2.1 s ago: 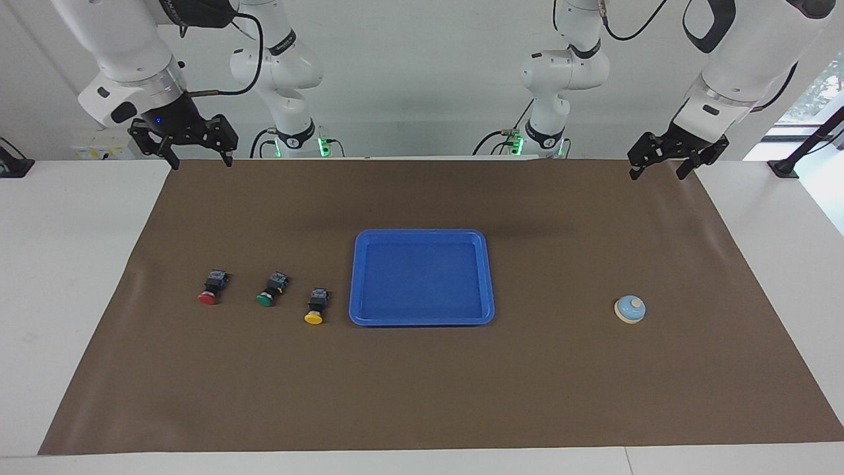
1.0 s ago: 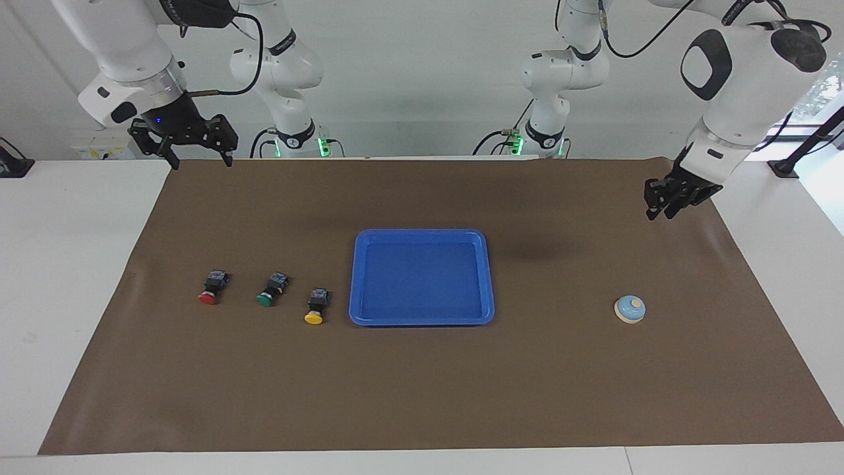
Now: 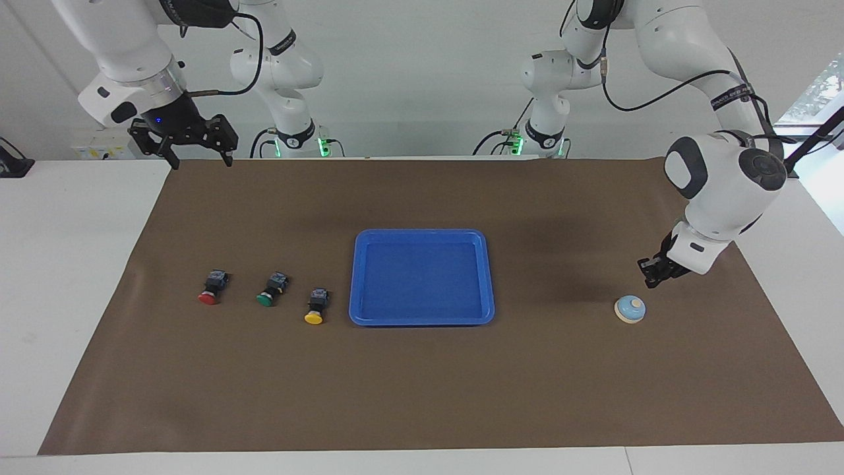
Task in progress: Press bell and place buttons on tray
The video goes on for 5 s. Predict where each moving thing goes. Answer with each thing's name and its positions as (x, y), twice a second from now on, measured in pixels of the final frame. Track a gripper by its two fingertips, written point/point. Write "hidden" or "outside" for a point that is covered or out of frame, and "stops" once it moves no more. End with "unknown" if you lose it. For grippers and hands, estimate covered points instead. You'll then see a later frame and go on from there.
robot's left gripper: (651, 288)/(652, 288) (649, 301)/(650, 300) (647, 308)/(647, 308) (650, 304)/(650, 304) (678, 229)/(691, 227) (659, 172)/(701, 168) (648, 170)/(690, 167) stops
robot's right gripper: (178, 164)/(227, 162) (178, 164)/(227, 162) (178, 164)/(227, 162) (177, 164)/(227, 162) (176, 164)/(226, 162) (176, 164)/(225, 162) (170, 172)/(220, 171) (169, 207)/(214, 207) (182, 253)/(222, 255) (190, 277)/(227, 278) (193, 287)/(229, 289)

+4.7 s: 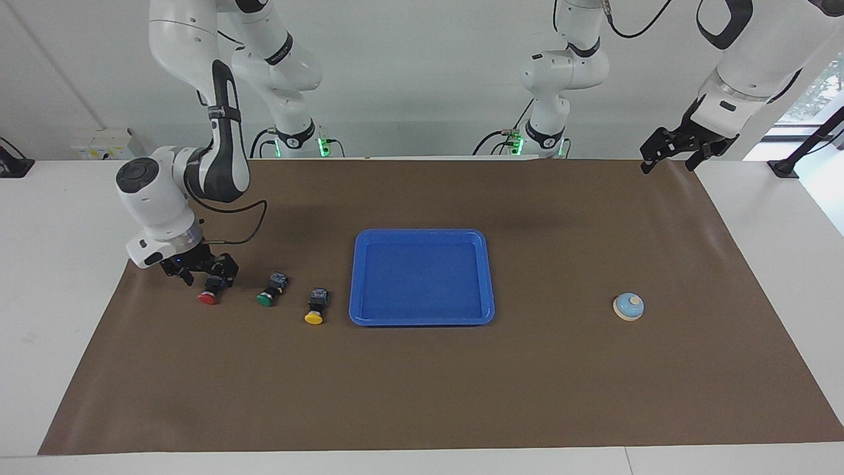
red push button: (212, 286) (212, 286) (212, 286) (212, 286) (216, 283) (287, 268) (358, 267) (381, 273) stops
robot's right gripper: (193, 284)/(229, 286) (192, 287)/(228, 289) (193, 287)/(228, 289) (207, 289)/(223, 289) (206, 285)/(223, 285) (283, 268)/(302, 269) (356, 262)/(375, 262) (371, 280)/(388, 280) (375, 280)/(391, 279) (362, 274)/(398, 276) (303, 268)/(340, 277)

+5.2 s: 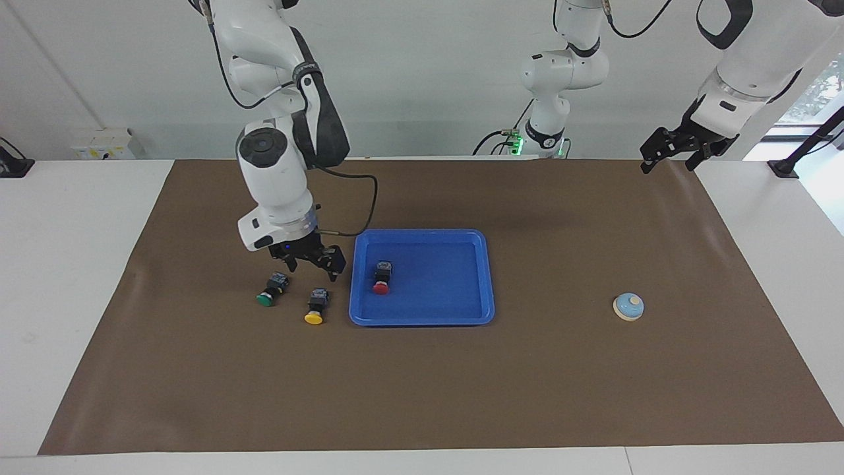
green push button: (272, 289) (272, 289) (272, 289) (272, 289) (270, 288) (273, 285) (296, 279) (347, 272) (416, 266) (417, 272) (418, 277)
robot's right gripper: (283, 270)/(320, 280) (252, 278)/(286, 288) (255, 284)/(287, 294) (261, 286)/(288, 294) (268, 290)/(282, 293) (270, 283)/(286, 286) (322, 273)/(339, 275) (390, 259)/(406, 261) (414, 277)/(429, 279) (411, 277)/(429, 279) (398, 268)/(433, 273)

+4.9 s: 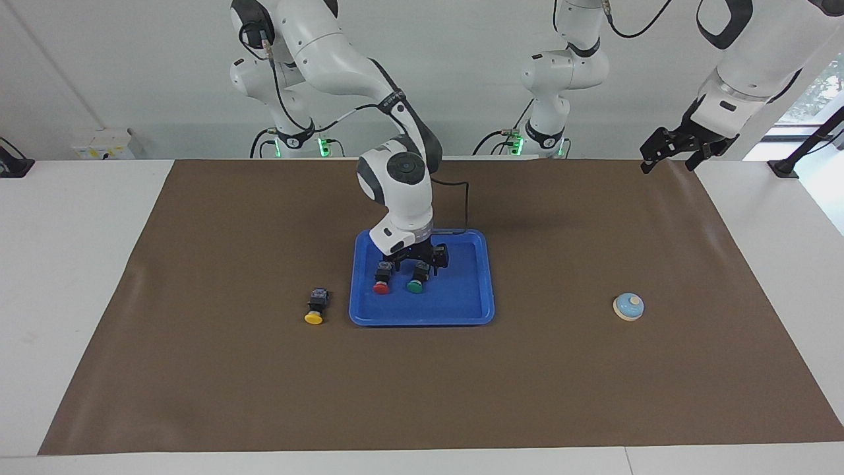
yellow push button: (316, 306) (316, 306) (316, 306) (316, 306) (316, 306) (317, 306) (321, 303) (412, 266) (449, 261) (455, 267) (455, 269)
robot's right gripper: (400, 270)/(434, 274) (363, 256)/(401, 264) (294, 273)/(332, 282) (293, 295)/(329, 302) (301, 302)/(334, 306) (310, 305)/(325, 306) (313, 301)/(330, 302) (401, 265)/(418, 264) (444, 262)/(460, 260) (445, 270)/(460, 267) (438, 268)/(470, 263)

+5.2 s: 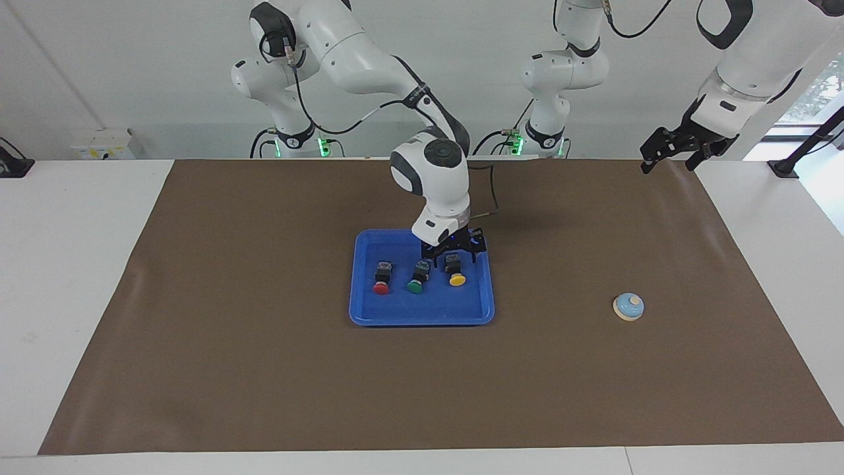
robot's left gripper: (649, 168)/(690, 165) (649, 168)/(690, 165) (649, 168)/(690, 165) (649, 168)/(690, 165) (649, 168)/(690, 165) (649, 168)/(690, 165) (649, 168)/(690, 165) (650, 176)/(690, 174) (671, 224)/(678, 223) (659, 286)/(659, 286) (647, 301)/(648, 301)
robot's right gripper: (437, 264)/(472, 260) (403, 257)/(441, 258) (290, 245)/(334, 247) (233, 216)/(280, 213) (179, 162)/(228, 160) (171, 162)/(220, 161) stops

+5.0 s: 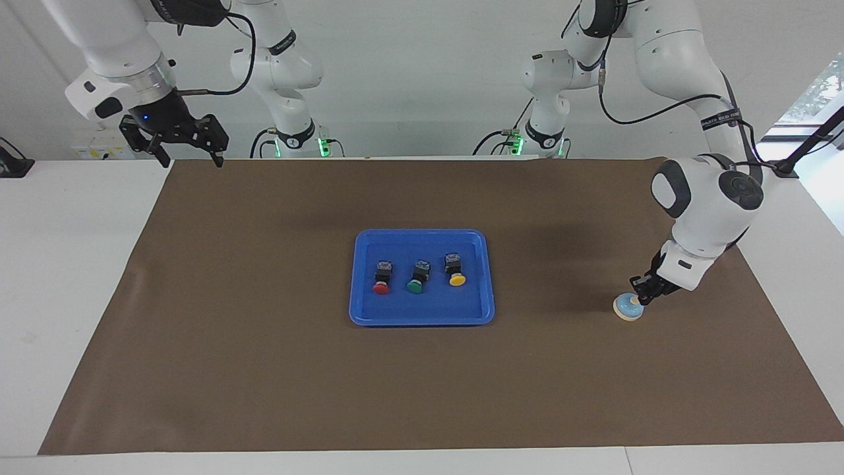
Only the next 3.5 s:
robot's left gripper: (647, 301)/(647, 301) (641, 300)/(642, 300) (641, 301)/(641, 301) (655, 254)/(673, 251) (656, 187)/(697, 183) (646, 173)/(688, 170) (634, 171)/(678, 169) (634, 166)/(677, 164)

